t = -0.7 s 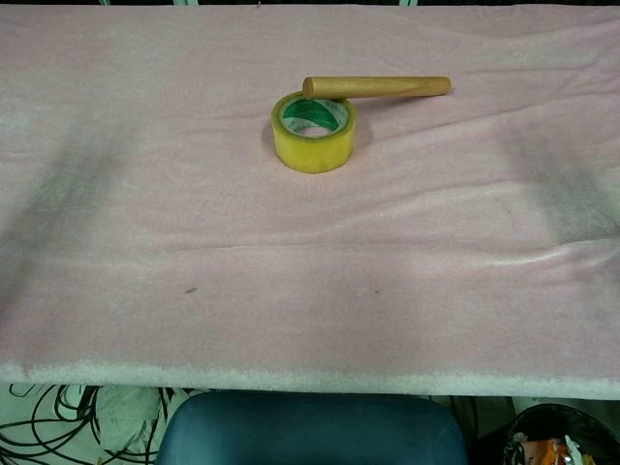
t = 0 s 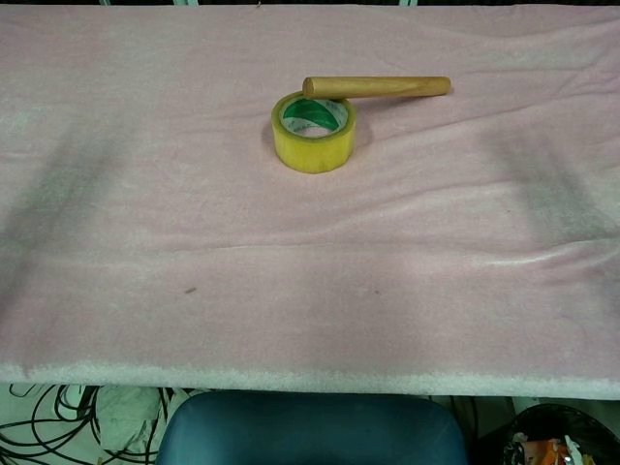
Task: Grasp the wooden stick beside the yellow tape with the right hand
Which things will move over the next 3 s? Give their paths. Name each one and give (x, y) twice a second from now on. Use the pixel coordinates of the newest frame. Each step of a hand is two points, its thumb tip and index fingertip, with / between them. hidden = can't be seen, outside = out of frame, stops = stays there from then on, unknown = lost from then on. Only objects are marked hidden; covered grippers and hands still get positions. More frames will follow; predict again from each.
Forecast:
wooden stick: (377, 87) (377, 87) (377, 87) (377, 88) (379, 85) (395, 66) (430, 50)
five-fingered robot hand: outside (563, 108)/(586, 23) (438, 92)/(434, 8) (386, 109)/(372, 46) (358, 112)/(348, 76) (356, 78)/(344, 64) outside

